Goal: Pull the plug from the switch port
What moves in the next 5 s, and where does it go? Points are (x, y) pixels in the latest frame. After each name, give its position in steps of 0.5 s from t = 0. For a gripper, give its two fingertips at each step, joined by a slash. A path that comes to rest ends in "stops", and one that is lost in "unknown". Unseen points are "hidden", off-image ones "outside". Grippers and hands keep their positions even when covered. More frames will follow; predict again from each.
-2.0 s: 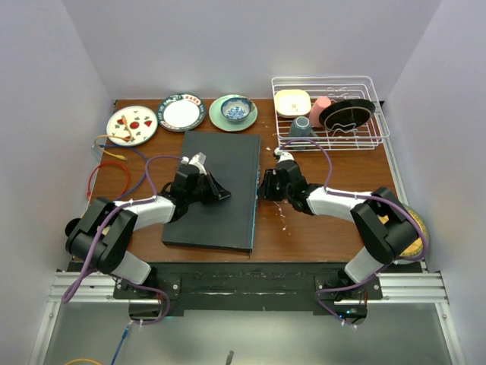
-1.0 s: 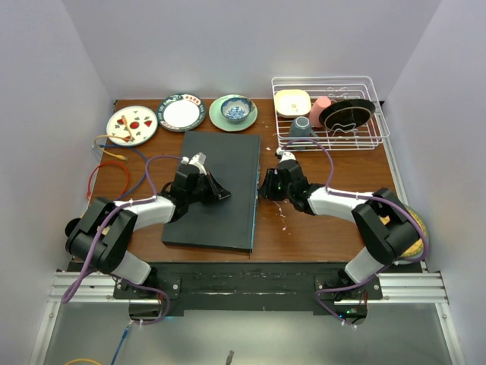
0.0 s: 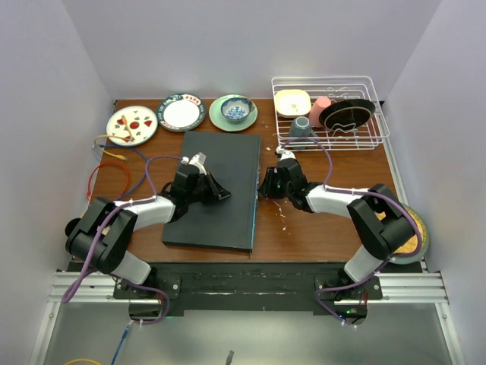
robot's left gripper: (230, 194)/(230, 194) (230, 194)/(230, 194) (230, 194)/(230, 194) (230, 195)/(230, 195) (230, 195)/(230, 195) (230, 195)/(230, 195) (230, 195)/(230, 195) (230, 195)/(230, 195) (241, 210)/(241, 210) (247, 215)/(247, 215) (246, 215)/(246, 215)

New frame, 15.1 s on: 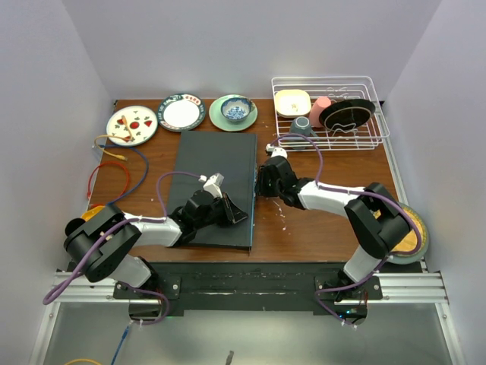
robot's right gripper: (259, 188)/(265, 188) (274, 189)/(281, 189) (264, 183)/(271, 183) (254, 192)/(260, 191) (255, 191)/(261, 190) (256, 190)/(262, 189) (256, 190)/(263, 189) (257, 191)/(263, 190) (258, 190)/(264, 189) (264, 190)/(270, 190) (262, 184)/(268, 184)

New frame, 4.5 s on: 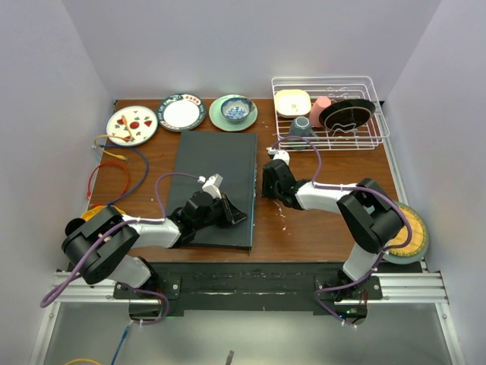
robot's left gripper: (245, 215)/(245, 215) (245, 215)/(245, 215) (246, 215)/(246, 215) (246, 215)/(246, 215) (246, 215)/(246, 215) (246, 215)/(246, 215) (246, 215)/(246, 215) (243, 215)/(243, 215) (215, 200)/(215, 200) stops
robot's right gripper: (264, 190)/(270, 190) (261, 184)/(267, 184) (256, 191)/(261, 191) (257, 190)/(262, 190) (257, 188)/(262, 188) (260, 192)/(265, 192) (261, 188)/(267, 188) (264, 191)/(268, 192) (261, 192)/(264, 193) stops

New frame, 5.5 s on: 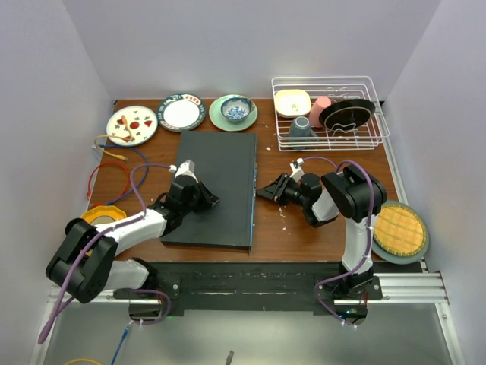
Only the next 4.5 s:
robot's right gripper: (256, 192)/(258, 193) (256, 191)/(257, 192) (256, 191)/(256, 191) (257, 191)/(257, 191) (262, 191)/(262, 191) (270, 189)/(270, 189) (268, 185)/(271, 187) (261, 185)/(266, 189) (259, 188)/(263, 191) (259, 188)/(261, 190)

